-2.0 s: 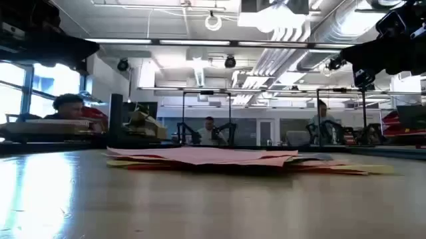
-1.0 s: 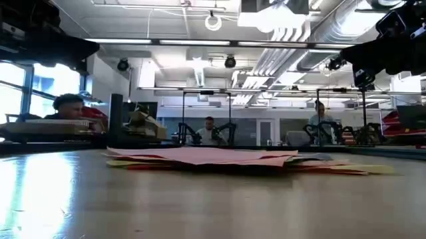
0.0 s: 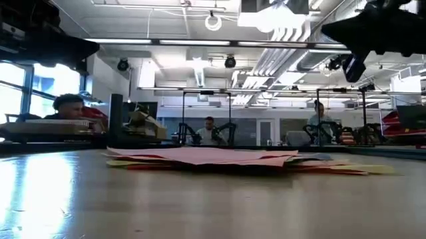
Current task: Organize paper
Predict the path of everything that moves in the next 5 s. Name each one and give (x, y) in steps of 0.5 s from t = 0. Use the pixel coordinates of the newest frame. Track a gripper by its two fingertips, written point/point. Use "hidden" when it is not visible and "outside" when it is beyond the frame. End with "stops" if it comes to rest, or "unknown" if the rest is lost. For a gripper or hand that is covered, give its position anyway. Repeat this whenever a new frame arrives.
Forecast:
stack of colored paper: (243, 163) (243, 163) (244, 163) (238, 163) (227, 161) (216, 160) (222, 162) stops
left gripper: (99, 46)/(97, 48) (103, 45)/(101, 46) (109, 48)/(107, 50) (115, 57)/(113, 59) (122, 67)/(120, 69) (128, 77)/(126, 78) (128, 77)/(126, 78) (128, 77)/(126, 78) (128, 77)/(126, 79) (128, 78)/(126, 79) (128, 81)/(126, 83)
right gripper: (322, 29)/(324, 31) (292, 85)/(283, 86) (273, 139)/(255, 130) (259, 160)/(242, 147) (243, 160)/(233, 153) (227, 161)/(224, 158) (226, 141)/(222, 135) (183, 134)/(176, 127) (170, 157)/(164, 136) (166, 164)/(162, 146) (175, 138)/(172, 130)

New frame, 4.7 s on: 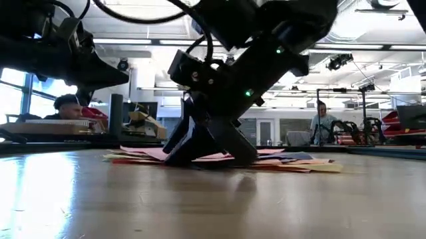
pink paper sheet: (198, 154) (195, 147) (196, 147) (198, 150) (200, 154) (202, 153) (205, 149) (217, 142) (302, 168) (375, 174) (400, 170)
left gripper: (128, 78)/(126, 80) (127, 83)/(125, 84) (127, 83)/(125, 85) (128, 80)/(126, 82) (129, 78)/(127, 79) (130, 78)/(128, 80) (130, 78)/(128, 80) (129, 78)/(127, 79) (124, 75)/(122, 76) (122, 62)/(120, 63) (124, 52)/(122, 54)
right gripper: (167, 163)/(164, 151) (180, 121)/(177, 116) (184, 118)/(180, 110) (181, 141)/(177, 124) (178, 163)/(173, 139) (177, 160)/(172, 139) (178, 151)/(176, 147) (226, 121)/(223, 117) (397, 141)/(391, 137) outside outside

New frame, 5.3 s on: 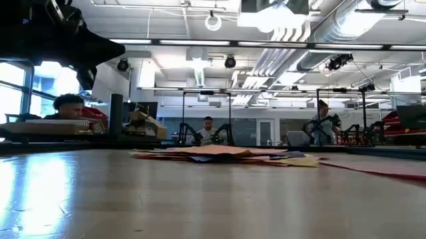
left gripper: (125, 49)/(123, 51) (125, 49)/(123, 51) (125, 49)/(123, 51) (125, 49)/(123, 51) (125, 50)/(123, 52) (127, 49)/(125, 50) (141, 58)/(142, 58) (182, 122)/(191, 115) (206, 152)/(214, 141) (194, 150)/(199, 141) (159, 127)/(163, 122)
right gripper: outside outside outside outside outside outside outside (402, 121)/(397, 107) (395, 106)/(391, 100) (392, 105)/(387, 99) (390, 104)/(385, 96)

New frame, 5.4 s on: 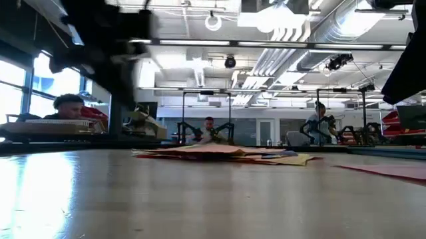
orange paper sheet: (206, 149) (206, 149) (206, 149) (205, 147) (184, 138) (96, 139) (51, 161) (41, 166) (40, 166) stops
left gripper: (132, 109)/(134, 107) (159, 131)/(167, 122) (186, 154)/(200, 137) (196, 146)/(201, 134) (178, 132)/(178, 127) (75, 130)/(77, 128) (0, 131)/(2, 129) outside outside outside outside
right gripper: (388, 103)/(383, 94) (383, 99)/(377, 91) (377, 94)/(371, 88) (377, 94)/(371, 88) (376, 94)/(370, 87) (371, 91)/(365, 83) (363, 84)/(355, 71) (362, 83)/(354, 70) (362, 82)/(354, 69) (360, 81)/(353, 68) (354, 79)/(348, 65)

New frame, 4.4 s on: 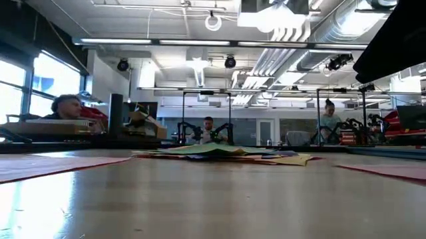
green paper sheet: (203, 149) (203, 149) (203, 149) (203, 149) (204, 149) (204, 149) (206, 147) (224, 141) (244, 162) (236, 194) (236, 194)
left gripper: outside outside outside outside outside outside (19, 116)/(23, 114) (32, 108)/(35, 105) (51, 94)/(54, 91) (57, 94)/(60, 90) (58, 96)/(61, 92)
right gripper: (361, 82)/(354, 68) (354, 79)/(348, 65) (354, 79)/(348, 65) (263, 76)/(258, 70) (242, 105)/(241, 99) (221, 134)/(225, 127) (206, 150)/(212, 143) (249, 117)/(248, 112) (305, 102)/(300, 96) outside (283, 161)/(278, 157)

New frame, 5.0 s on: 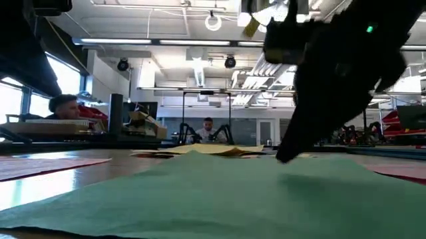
green paper sheet: (236, 194) (213, 198) stops
yellow paper sheet: (208, 149) (208, 149) (208, 149) (208, 149) (208, 149) (208, 149) (214, 132) (286, 140) (339, 143) (341, 143) (339, 157)
left gripper: (58, 96)/(61, 92) (59, 92)/(63, 88) (67, 83)/(71, 80) (75, 74)/(79, 71) (75, 74)/(79, 71) (75, 72)/(79, 69) (75, 72)/(79, 69) (74, 78)/(78, 75) (73, 82)/(77, 79) stops
right gripper: (283, 161)/(278, 157) (240, 179)/(235, 174) (237, 152)/(232, 144) (235, 125)/(230, 115) (236, 142)/(231, 132) (236, 155)/(231, 148) (244, 104)/(241, 100) (336, 94)/(333, 92) (384, 100)/(381, 98) (395, 94)/(391, 94) (352, 107)/(349, 106)

